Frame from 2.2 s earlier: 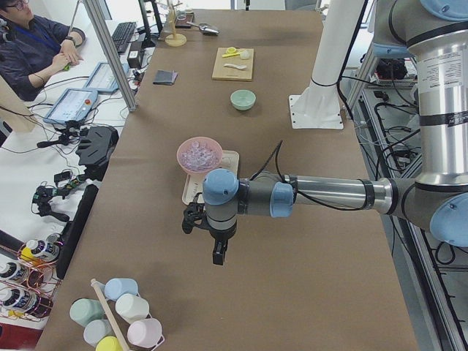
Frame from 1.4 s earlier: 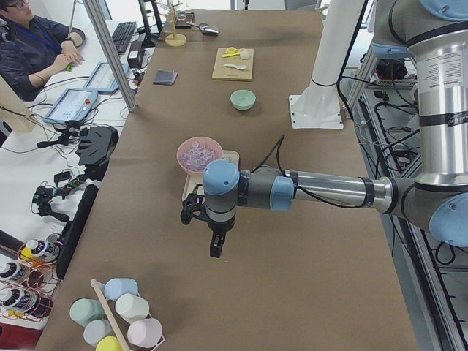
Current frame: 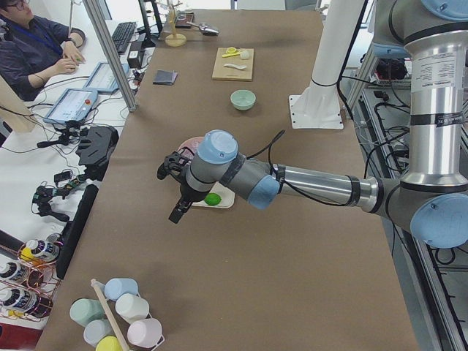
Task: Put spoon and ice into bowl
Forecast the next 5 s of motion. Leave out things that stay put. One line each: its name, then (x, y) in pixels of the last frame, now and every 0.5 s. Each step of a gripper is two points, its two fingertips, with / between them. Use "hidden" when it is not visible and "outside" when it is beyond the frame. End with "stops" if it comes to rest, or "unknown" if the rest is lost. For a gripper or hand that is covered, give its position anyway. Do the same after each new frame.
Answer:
clear ice cube: hidden hidden hidden (191, 165) (191, 165) (191, 165) (191, 165) (191, 165) (192, 161) (193, 157) (194, 153)
robot's left gripper: (175, 220)/(190, 200) (168, 193)/(185, 176) (180, 166)/(194, 150) (187, 157)/(199, 143) (189, 159)/(200, 147) (190, 163)/(198, 154) (190, 166)/(197, 158) (190, 167)/(197, 159) (190, 165)/(196, 159) (191, 163)/(194, 160) (194, 154)/(197, 151)
robot's right gripper: (235, 1)/outside (228, 4)/outside (227, 19)/(220, 12) (226, 30)/(221, 23) stops

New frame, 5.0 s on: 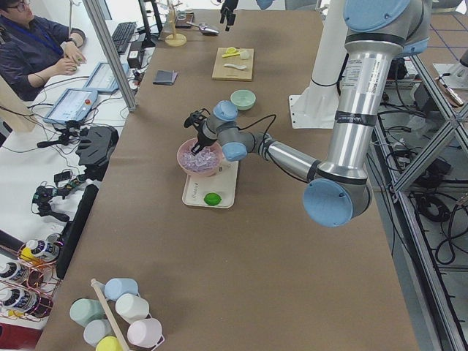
clear ice cube: (194, 153) (203, 132) (219, 114) (248, 100) (248, 100) (246, 102) stops
robot's left gripper: (194, 153)/(197, 150) (196, 132)/(199, 128) (221, 108)/(223, 104) (247, 97)/(248, 93) (245, 94)/(246, 90) (242, 100)/(243, 96) (242, 101)/(243, 97) (239, 99)/(243, 87) (215, 105)/(221, 90) (182, 153)/(193, 136) (175, 186)/(189, 168)
robot's right gripper: (226, 31)/(221, 24) (226, 31)/(222, 24) (226, 32)/(223, 25) (226, 32)/(223, 25) (226, 32)/(222, 25) (225, 32)/(222, 25) (225, 33)/(222, 26) (226, 34)/(223, 27) (227, 41)/(226, 34) (229, 53)/(231, 46) (228, 64)/(231, 57)

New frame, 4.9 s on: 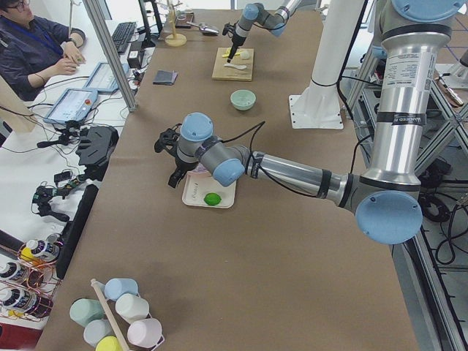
white spoon: (235, 67) (235, 67) (236, 66) (236, 65) (237, 68) (237, 75) (237, 86) (237, 97) stops
robot's left gripper: (175, 183)/(189, 166) (175, 188)/(189, 170) (176, 188)/(189, 170) (175, 188)/(189, 170) (175, 189)/(189, 171) (176, 190)/(189, 172) (176, 193)/(189, 175) (176, 195)/(189, 176) (176, 196)/(188, 176) (174, 205)/(185, 184) (188, 238)/(193, 212)
robot's right gripper: (228, 62)/(231, 54) (227, 67)/(230, 61) (229, 68)/(230, 65) (229, 67)/(230, 66) (230, 67)/(231, 65) (233, 75)/(235, 74) (228, 86)/(231, 86) (228, 88)/(230, 87) (224, 84)/(233, 79) (219, 71)/(228, 64) (217, 56)/(222, 47)

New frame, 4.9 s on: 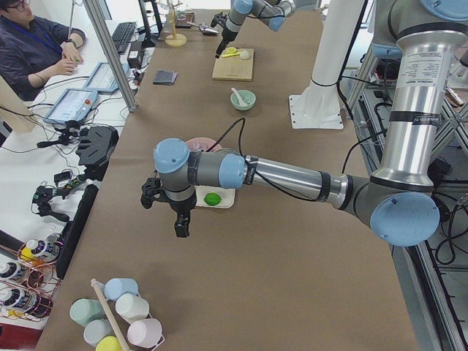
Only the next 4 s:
robot's left gripper: (185, 232)/(191, 208) (197, 248)/(200, 223) (209, 261)/(213, 234) (219, 256)/(221, 229) (228, 262)/(229, 235) (231, 264)/(232, 236) stops
robot's right gripper: (217, 59)/(223, 51) (218, 42)/(219, 32) (225, 21)/(223, 12) (237, 6)/outside (246, 3)/outside (247, 5)/outside stops

